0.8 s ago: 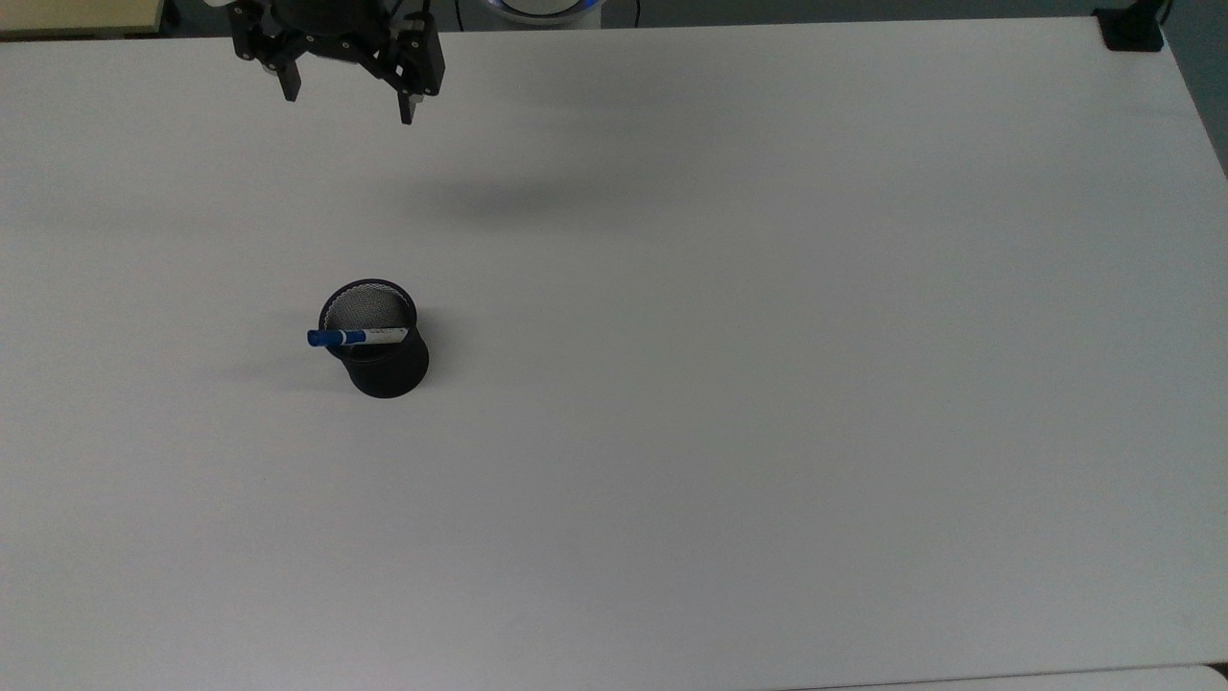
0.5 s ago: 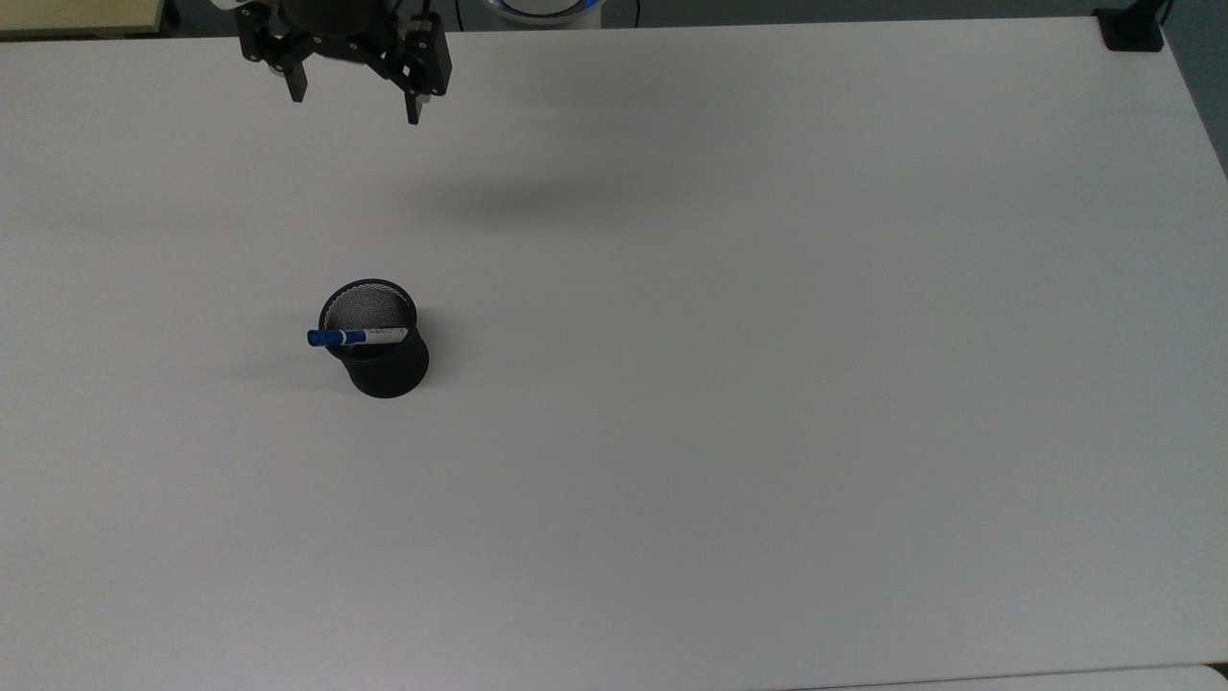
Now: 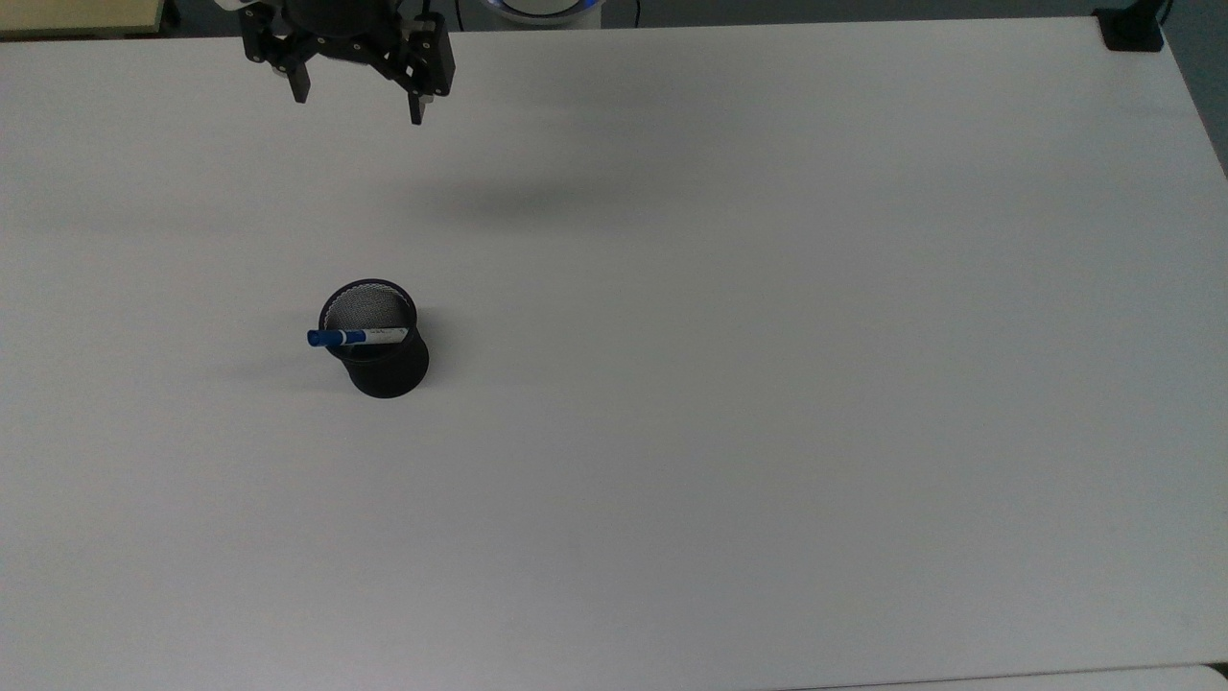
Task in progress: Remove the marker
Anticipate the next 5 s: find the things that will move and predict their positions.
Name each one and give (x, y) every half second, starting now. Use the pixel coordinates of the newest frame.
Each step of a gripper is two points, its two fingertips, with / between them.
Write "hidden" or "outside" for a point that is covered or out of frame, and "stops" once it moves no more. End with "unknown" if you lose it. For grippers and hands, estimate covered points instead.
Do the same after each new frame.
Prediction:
gripper: (309, 97)/(414, 116) (305, 96)/(410, 115) (297, 93)/(403, 113) (293, 92)/(396, 111) (313, 141)/(411, 163) (283, 233)/(366, 259) (290, 279)/(341, 295) (291, 321)/(340, 338) (294, 326)/(343, 342) (305, 333)/(341, 346) (304, 337)/(320, 343)

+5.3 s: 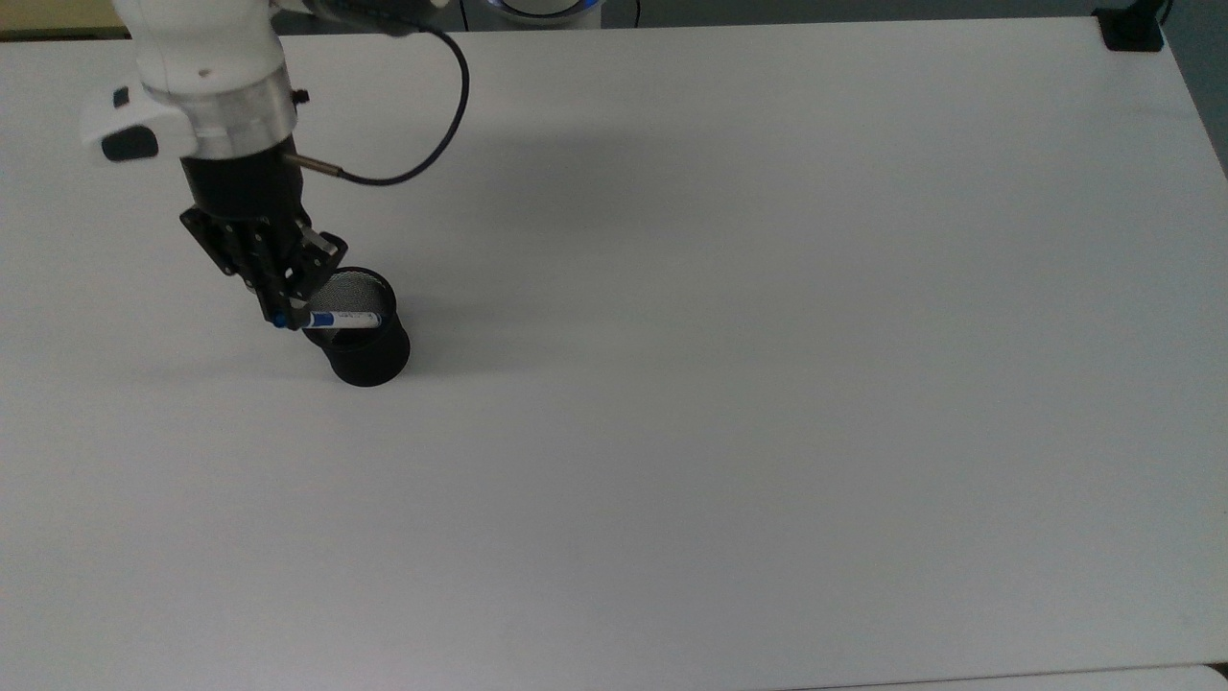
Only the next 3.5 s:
blue and white marker: (328, 321) (380, 229) (572, 207) hidden hidden (622, 238) stops
gripper: (281, 318)/(298, 324) (323, 218)/(342, 221) (566, 255)/(585, 254) (620, 273)/(636, 271) (619, 280)/(652, 276) (576, 271)/(661, 270) (421, 128)/(521, 140) (365, 74)/(467, 90)

